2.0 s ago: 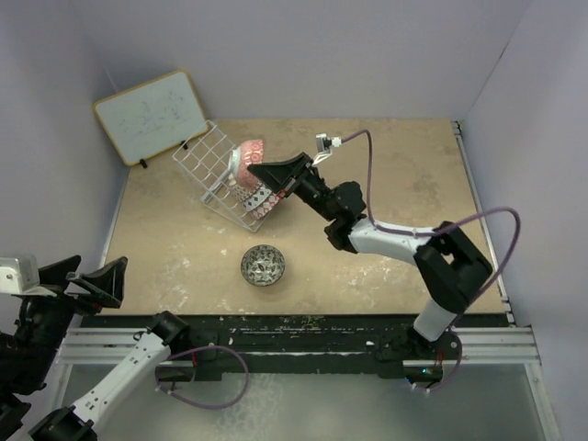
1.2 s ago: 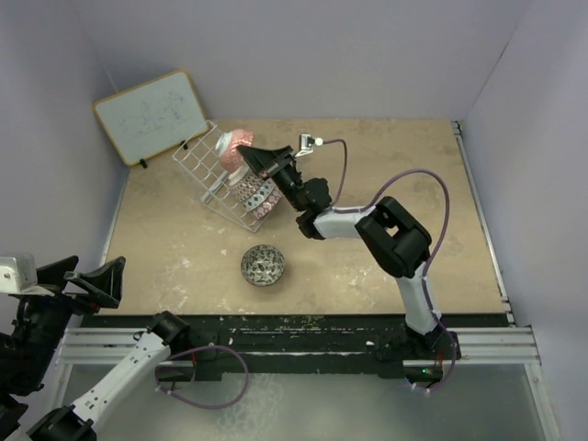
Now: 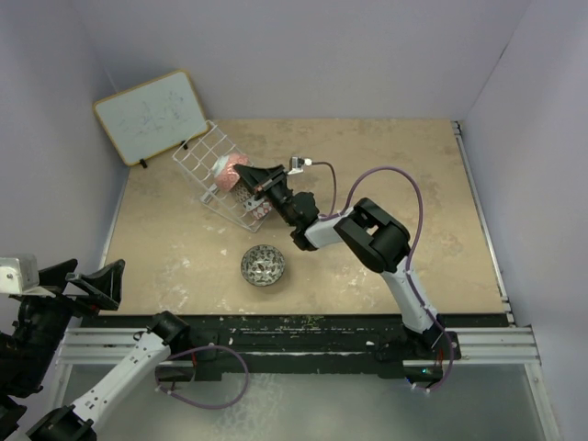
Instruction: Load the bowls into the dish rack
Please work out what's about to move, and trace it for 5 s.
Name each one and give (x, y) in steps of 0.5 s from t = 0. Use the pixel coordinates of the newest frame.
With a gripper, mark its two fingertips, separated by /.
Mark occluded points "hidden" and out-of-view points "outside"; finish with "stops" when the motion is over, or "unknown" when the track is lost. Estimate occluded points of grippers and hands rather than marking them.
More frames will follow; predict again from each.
robot's right gripper: (236, 165)/(236, 165) (237, 166)/(237, 166) (237, 166)/(237, 166) (238, 167)/(237, 169) (243, 174)/(243, 178) (247, 173)/(246, 180) (248, 172)/(247, 179) (242, 166)/(239, 174) (243, 176)/(241, 185) (250, 186)/(247, 195) (253, 185)/(250, 195)

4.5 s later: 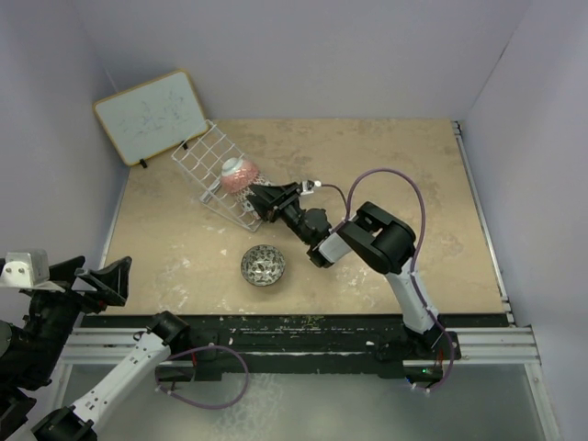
pink bowl with black floral interior: (263, 265) (263, 265) (263, 265) (263, 265) (263, 265) (258, 254) (250, 236) (243, 218) (229, 181) (219, 161) (223, 157)
robot's left gripper: (84, 256)/(127, 257) (84, 255)/(127, 257) (84, 255)/(127, 257) (76, 256)/(120, 258) (77, 256)/(120, 258) (75, 256)/(119, 258) (75, 256)/(118, 258) (72, 257)/(116, 258) (57, 260)/(101, 262) (46, 265)/(92, 266) (47, 267)/(93, 268)
robot's right gripper: (250, 186)/(247, 195) (253, 185)/(250, 195) (249, 190)/(247, 198) (223, 234)/(239, 234) (234, 281)/(251, 270) (240, 278)/(253, 269) (251, 271)/(251, 271) (227, 237)/(227, 237) (225, 168)/(225, 168) (226, 150)/(226, 150) (229, 148)/(229, 148)

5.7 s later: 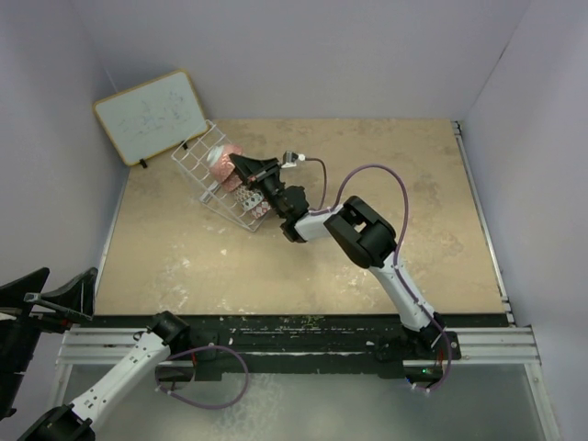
robot's right gripper: (230, 156)/(230, 156) (233, 158)/(233, 158) (239, 160)/(239, 163) (242, 160)/(240, 164) (238, 158)/(236, 163) (237, 161)/(236, 167) (236, 161)/(236, 168) (237, 161)/(238, 170) (242, 163)/(244, 172) (245, 167)/(248, 176) (246, 163)/(249, 171)

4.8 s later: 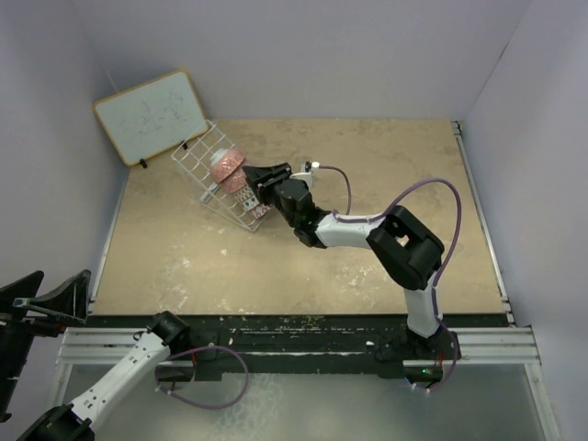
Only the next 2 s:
robot's left gripper: (41, 270)/(86, 270) (44, 269)/(89, 268) (109, 242)/(151, 246) (163, 232)/(202, 232) (152, 233)/(192, 223)
robot's right gripper: (245, 167)/(248, 176) (251, 148)/(256, 155) (272, 168)/(292, 175) (308, 188)/(341, 192) (324, 200)/(358, 204)

